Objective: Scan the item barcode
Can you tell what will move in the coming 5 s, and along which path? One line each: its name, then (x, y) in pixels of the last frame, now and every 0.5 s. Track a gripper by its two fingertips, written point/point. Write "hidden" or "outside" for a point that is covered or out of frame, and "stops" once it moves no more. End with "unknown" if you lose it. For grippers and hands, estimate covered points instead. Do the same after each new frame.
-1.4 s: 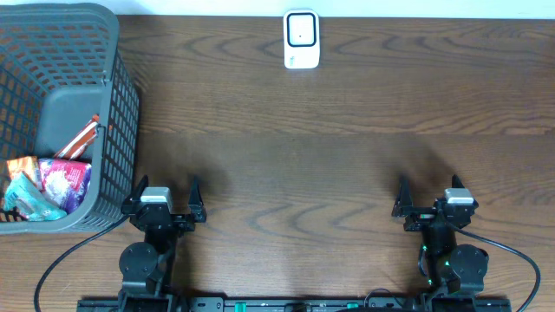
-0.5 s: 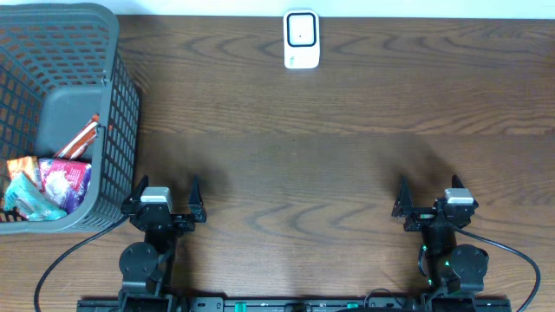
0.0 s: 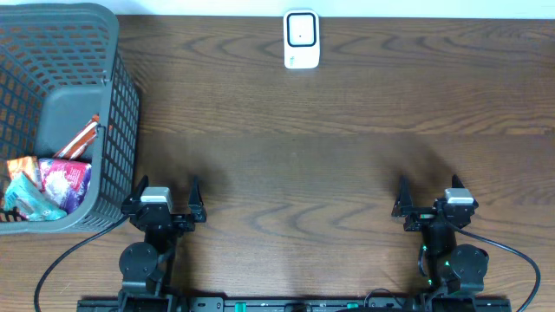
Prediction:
left gripper: (145, 176)/(196, 176) (155, 171)/(205, 178) (165, 167)/(214, 180) (168, 161)/(219, 182) (138, 142)/(193, 174) (67, 74)/(102, 110) (49, 69)/(71, 104) (62, 100)/(79, 129) (70, 118)/(83, 142) (70, 141)/(82, 153) (57, 155)/(68, 154)

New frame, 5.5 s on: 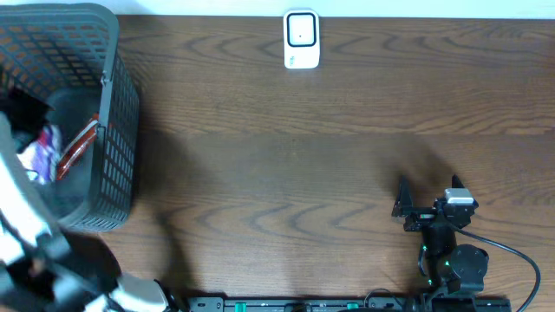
purple and red packet: (36, 154) (20, 83) (117, 36) (239, 28) (304, 118) (337, 130) stops
teal snack packet: hidden (73, 202) hidden (73, 202) (73, 202) (73, 202) (73, 202) (73, 202) hidden (77, 180) (119, 154)
left gripper: (36, 135)/(43, 135) (18, 73)/(25, 79) (110, 34)/(115, 41) (233, 33)/(236, 43) (310, 114)/(317, 120) (293, 59)/(291, 90) (36, 36)/(64, 71) (82, 125)/(69, 154) (83, 166)/(69, 182) (80, 175)/(70, 182) (119, 146)/(113, 153)

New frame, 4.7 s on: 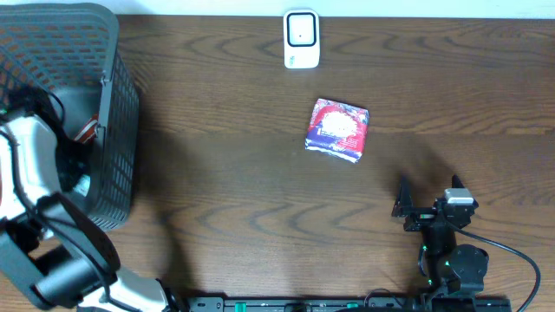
teal snack packet: (77, 180) (147, 136) (216, 91) (275, 126) (280, 152) (278, 156) stops
left gripper: (78, 170)/(71, 175) (146, 131)/(142, 139) (215, 92)/(212, 102) (280, 107)/(274, 119) (217, 99)/(221, 119) (130, 74)/(147, 101) (54, 68)/(75, 92) (42, 97)/(53, 113) (65, 109)/(77, 125) (77, 118)/(90, 129) (81, 133)/(90, 136)

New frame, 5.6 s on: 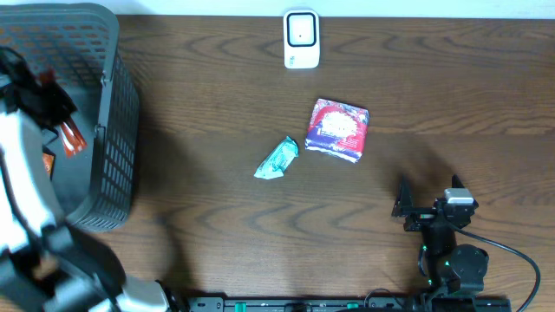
long red snack bar: (62, 113) (90, 72) (175, 76) (228, 91) (242, 113) (257, 134) (263, 143) stops
left gripper: (59, 106)/(67, 110) (92, 78)/(96, 87) (178, 77)/(178, 87) (225, 77)/(224, 88) (203, 59)/(201, 80) (181, 40)/(178, 72) (70, 48)/(85, 82) (41, 98)/(57, 127) (55, 135)/(61, 162) (47, 149)/(49, 171) (47, 146)/(48, 163)

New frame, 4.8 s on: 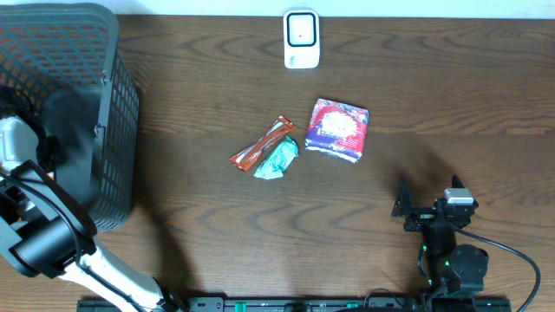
small orange packet: (37, 167) (40, 144) (140, 106) (237, 74) (281, 119) (293, 106) stops
left gripper: (47, 154)/(48, 172) (47, 133)/(48, 151) (141, 101)/(141, 117) (232, 73)/(231, 88) (283, 108)/(281, 126) (299, 97)/(304, 116) (237, 97)/(245, 122) (225, 99)/(233, 127) stops
right gripper: (403, 176)/(455, 176) (403, 176)/(455, 176) (403, 176)/(455, 176) (403, 176)/(455, 176) (403, 176)/(455, 176) (403, 176)/(455, 176) (403, 176)/(455, 176) (403, 176)/(455, 176) (388, 180)/(431, 169) (387, 185)/(431, 157) (392, 142)/(378, 120)

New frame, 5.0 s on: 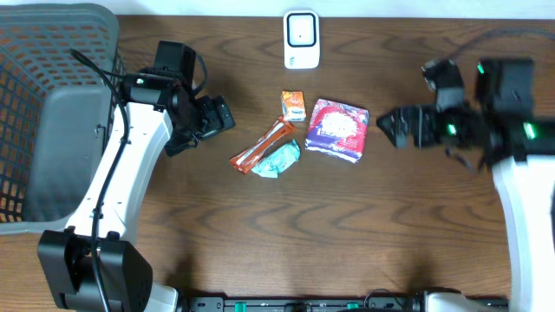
purple and red packet: (337, 130) (337, 130) (337, 130) (344, 133) (399, 122) (412, 132) (377, 135) (403, 137) stops
right gripper: (392, 142)/(378, 120) (365, 129)/(357, 122) (358, 132)/(349, 126) (360, 135)/(354, 132) (394, 130)/(395, 126) (393, 137)/(398, 133) (346, 132)/(349, 122) (328, 114)/(323, 81) (359, 125)/(356, 94) (398, 120)/(397, 90) (425, 127)/(416, 120)

